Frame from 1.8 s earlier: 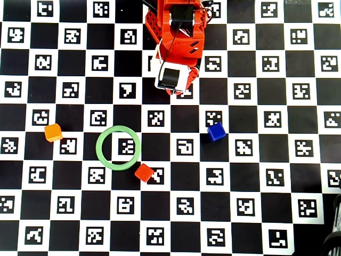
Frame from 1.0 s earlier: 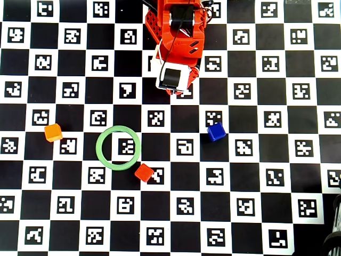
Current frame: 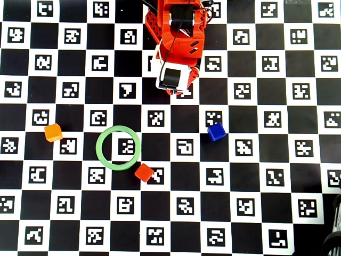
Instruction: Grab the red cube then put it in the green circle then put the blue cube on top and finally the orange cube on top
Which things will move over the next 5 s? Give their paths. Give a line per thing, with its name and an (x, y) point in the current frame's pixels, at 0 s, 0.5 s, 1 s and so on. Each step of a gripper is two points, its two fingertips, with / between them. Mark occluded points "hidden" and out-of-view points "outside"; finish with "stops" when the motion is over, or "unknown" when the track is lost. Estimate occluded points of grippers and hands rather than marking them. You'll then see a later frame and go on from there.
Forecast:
red robot gripper: (177, 93)/(170, 93) (177, 93)/(170, 93) (177, 93)/(170, 93) (177, 93)/(170, 93) (179, 95)/(173, 93) (182, 102)/(177, 97) (178, 131)/(176, 118) (161, 167)/(164, 142) (148, 191)/(152, 158) (144, 200)/(148, 166) (142, 201)/(148, 167)

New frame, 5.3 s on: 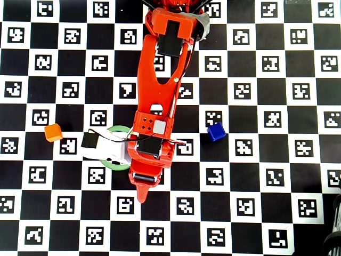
red robot gripper: (141, 202)/(148, 167) (133, 198)/(146, 166) (125, 197)/(144, 167) (123, 197)/(144, 167) (125, 196)/(147, 167) (133, 187)/(148, 167) (140, 176)/(148, 164) (142, 162)/(144, 149) (137, 144)/(136, 131) (125, 146)/(123, 132) (118, 152)/(117, 139)

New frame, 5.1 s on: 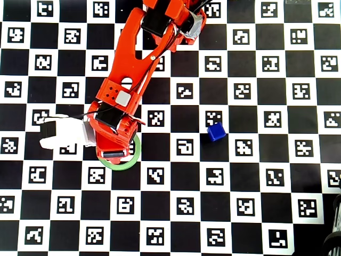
red robot gripper: (117, 154)/(116, 140) (116, 154)/(116, 140) (116, 154)/(116, 140) (116, 154)/(116, 141) (117, 154)/(116, 141) (116, 155)/(116, 140) (115, 160)/(116, 140) (114, 166)/(115, 138) (112, 167)/(114, 135) (129, 166)/(132, 132) (176, 162)/(177, 129)

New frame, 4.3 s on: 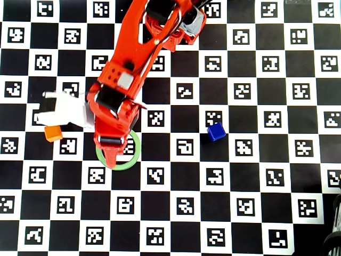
red robot gripper: (111, 167)/(113, 134) (157, 164)/(159, 130) (204, 160)/(204, 126) (223, 157)/(222, 123) (226, 157)/(222, 123) (224, 159)/(220, 124) (228, 160)/(218, 126) (228, 161)/(214, 126) (224, 151)/(214, 126) (220, 138)/(215, 125) (183, 138)/(180, 125)

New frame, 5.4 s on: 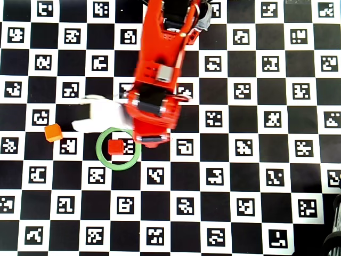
red robot gripper: (153, 139)/(152, 125) (124, 138)/(125, 124) (131, 145)/(131, 131) (117, 147)/(117, 134) (115, 150)/(115, 137) (113, 152)/(113, 139) (114, 152)/(114, 138) (114, 153)/(114, 139) (114, 160)/(114, 139) (113, 167)/(114, 139) (116, 166)/(114, 135)

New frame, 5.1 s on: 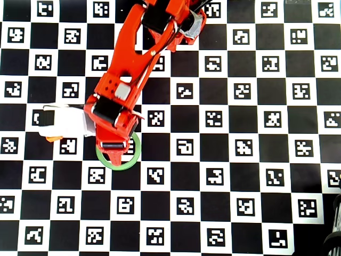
red robot gripper: (116, 165)/(115, 134) (110, 155)/(110, 123) (64, 155)/(66, 123) (52, 155)/(54, 122) (48, 155)/(50, 122) (47, 155)/(49, 122) (51, 156)/(51, 124) (50, 160)/(51, 125) (53, 162)/(52, 127) (57, 162)/(53, 127) (57, 162)/(53, 127)

